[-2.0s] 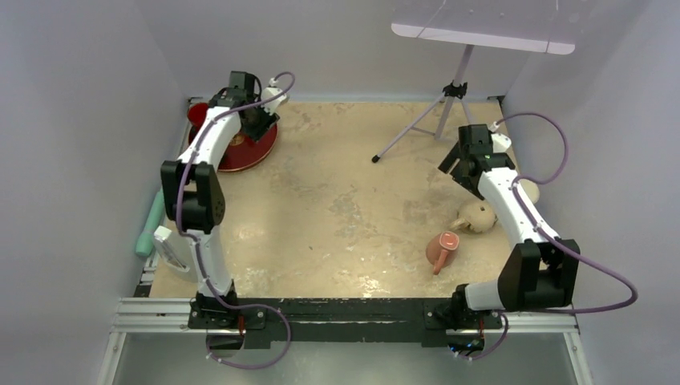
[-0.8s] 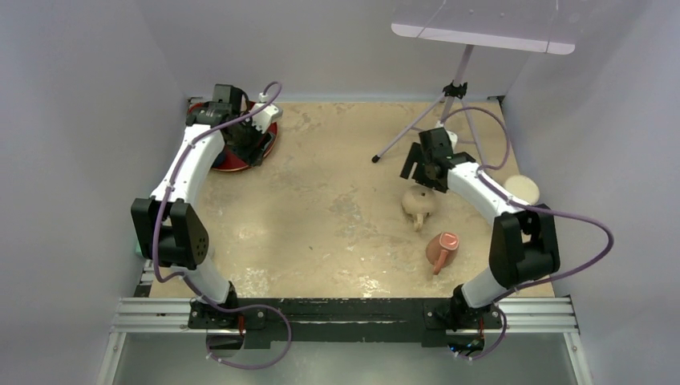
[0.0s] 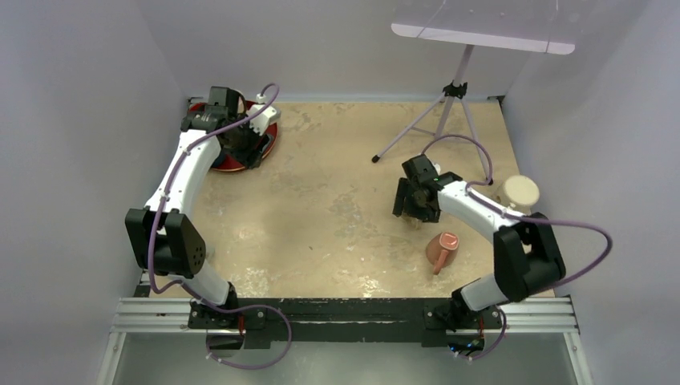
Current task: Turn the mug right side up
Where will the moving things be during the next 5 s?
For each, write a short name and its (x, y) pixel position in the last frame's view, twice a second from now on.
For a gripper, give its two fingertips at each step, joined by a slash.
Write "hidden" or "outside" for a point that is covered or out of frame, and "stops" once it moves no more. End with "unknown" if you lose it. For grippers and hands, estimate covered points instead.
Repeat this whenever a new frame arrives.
round beige mug: (412, 201) (412, 197) (383, 159) (351, 103) (341, 95) (328, 94) (273, 124) (244, 135) (238, 146) (234, 141) (233, 138)
robot's left gripper: (246, 154)/(259, 165) (246, 154)/(260, 165) (273, 122)/(288, 131) (316, 105)/(322, 105) (324, 102)/(330, 100) (326, 97)/(327, 97) (274, 134)/(275, 135) (245, 146)/(247, 147) (250, 150)/(251, 151) (236, 142)/(248, 147) (230, 131)/(244, 138)
robot's right gripper: (399, 214)/(422, 219) (409, 211)/(413, 212) (369, 161)/(373, 162) (344, 128)/(346, 129) (335, 123)/(336, 124) (323, 121)/(328, 123) (321, 142)/(334, 145) (331, 149)/(346, 151) (332, 149)/(347, 151) (333, 152)/(348, 154) (390, 154)/(408, 161)

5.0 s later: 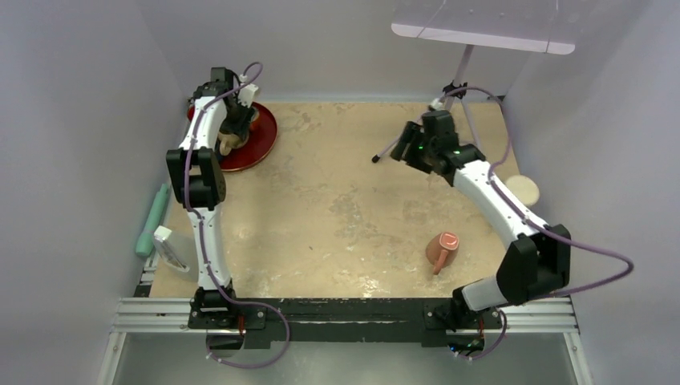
cream floral mug with green interior: (518, 195) (518, 195) (518, 195) (518, 195) hidden hidden hidden (492, 163) (394, 162) (361, 151) (340, 147)
robot's left gripper: (230, 131)/(244, 138) (229, 124)/(249, 134) (235, 139)/(254, 148) (236, 138)/(255, 147) (236, 135)/(255, 145) (235, 133)/(254, 144) (235, 134)/(258, 143) (275, 136)/(294, 135) (332, 163)/(344, 150) (335, 169)/(346, 153) (341, 149)/(342, 146)
robot's right gripper: (393, 154)/(410, 161) (493, 171)/(514, 195) (505, 183)/(520, 206) (508, 183)/(522, 207) (500, 198)/(515, 223) (507, 205)/(508, 207) (514, 193)/(516, 196) (491, 173)/(493, 177) (392, 173)/(394, 176) (366, 157)/(367, 160) (347, 156)/(349, 160)

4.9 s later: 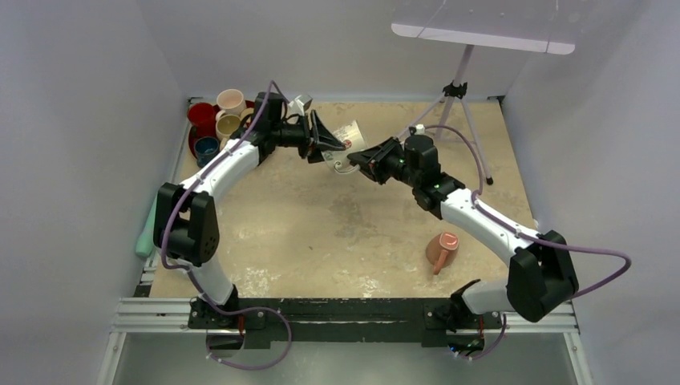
cream floral mug with green interior: (343, 147) (314, 145) (279, 138) (266, 131) (262, 132) (261, 132) stops
salmon pink mug: (442, 250) (442, 250) (442, 250) (442, 250) (442, 250) (442, 250) (442, 250) (442, 250) (442, 250) (434, 248) (418, 243)
robot's left gripper: (340, 156)/(345, 147) (327, 144)/(329, 144) (280, 149)/(282, 151) (265, 137)/(267, 139) (263, 140)/(264, 141) (260, 138)/(264, 144) (258, 116)/(272, 129) (258, 124)/(275, 135) (252, 152)/(269, 163) (248, 173)/(265, 183) (247, 172)/(264, 183)
robot's right gripper: (348, 157)/(349, 160) (326, 160)/(333, 168) (324, 158)/(333, 164) (328, 158)/(337, 163) (329, 158)/(339, 163) (330, 159)/(340, 164) (343, 159)/(354, 163) (395, 182)/(419, 191) (436, 203)/(460, 221) (435, 222)/(458, 240) (397, 205)/(419, 216)

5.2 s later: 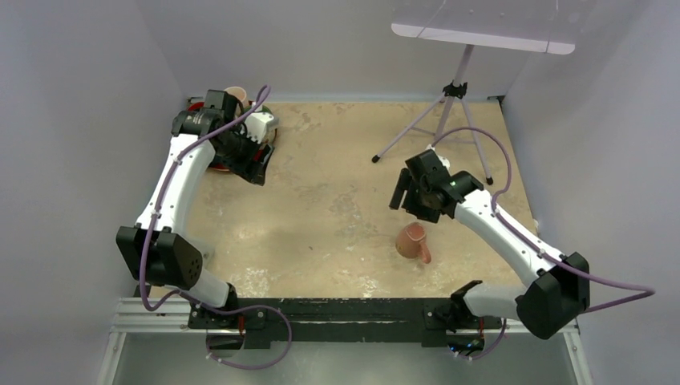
salmon pink mug: (412, 241) (408, 239) (398, 228) (398, 220) (401, 210) (388, 185) (362, 152) (348, 136) (332, 140) (279, 166) (273, 199)
robot's left gripper: (246, 171)/(264, 182) (246, 171)/(264, 182) (246, 171)/(264, 182) (246, 171)/(264, 182) (247, 171)/(265, 182) (268, 168)/(286, 174) (318, 163)/(326, 157) (325, 143)/(327, 140) (333, 139)/(333, 139) (277, 156)/(277, 156) (253, 169)/(253, 170)
robot's right gripper: (393, 207)/(417, 215) (402, 238)/(426, 247) (380, 213)/(401, 218) (395, 232)/(414, 235) (401, 230)/(404, 231) (389, 208)/(393, 208) (347, 169)/(349, 169) (341, 165)/(343, 165) (331, 162)/(334, 162) (337, 168)/(346, 168) (350, 165)/(359, 165)

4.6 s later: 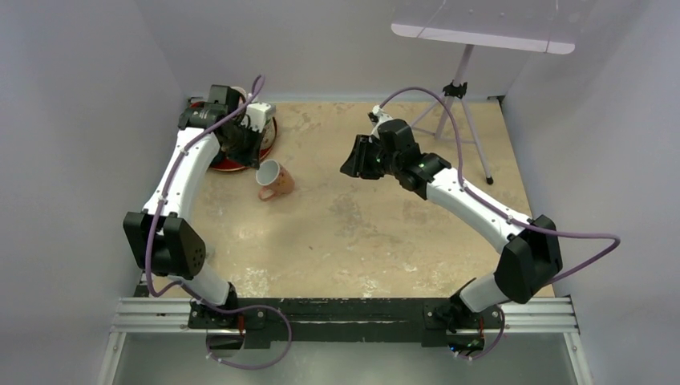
salmon pink mug: (274, 180) (272, 207) (270, 234) (273, 236) (275, 228) (282, 219) (275, 219) (272, 219) (272, 218) (262, 207) (243, 172)
robot's left gripper: (259, 167)/(259, 167) (256, 171)/(259, 173) (258, 198)/(266, 218) (264, 229)/(264, 259) (262, 217)/(266, 234) (276, 210)/(276, 211) (266, 207)/(266, 207) (261, 210)/(265, 215) (256, 203)/(267, 213) (263, 210)/(264, 211) (226, 161)/(227, 161)
robot's right gripper: (342, 169)/(350, 169) (352, 164)/(361, 164) (356, 168)/(365, 168) (360, 166)/(369, 165) (361, 167)/(370, 166) stops

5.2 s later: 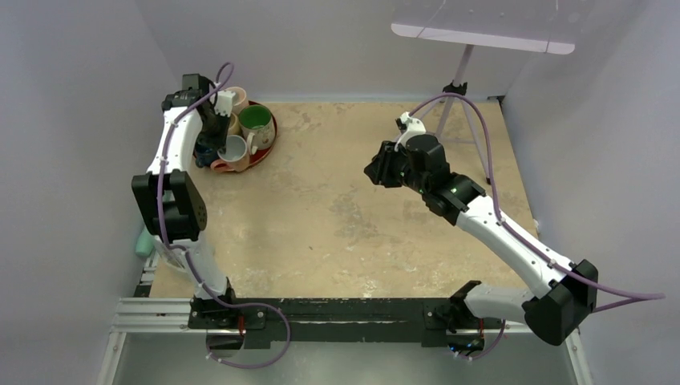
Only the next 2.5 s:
robot's left gripper: (223, 151)/(224, 151) (222, 145)/(223, 146) (220, 148)/(226, 149) (205, 136)/(231, 142) (209, 178)/(240, 188) (226, 206)/(255, 221)
robot's right gripper: (366, 169)/(374, 169) (368, 170)/(376, 170) (368, 170)/(376, 170) (372, 167)/(381, 167) (420, 153)/(447, 162) (446, 165)/(471, 179)

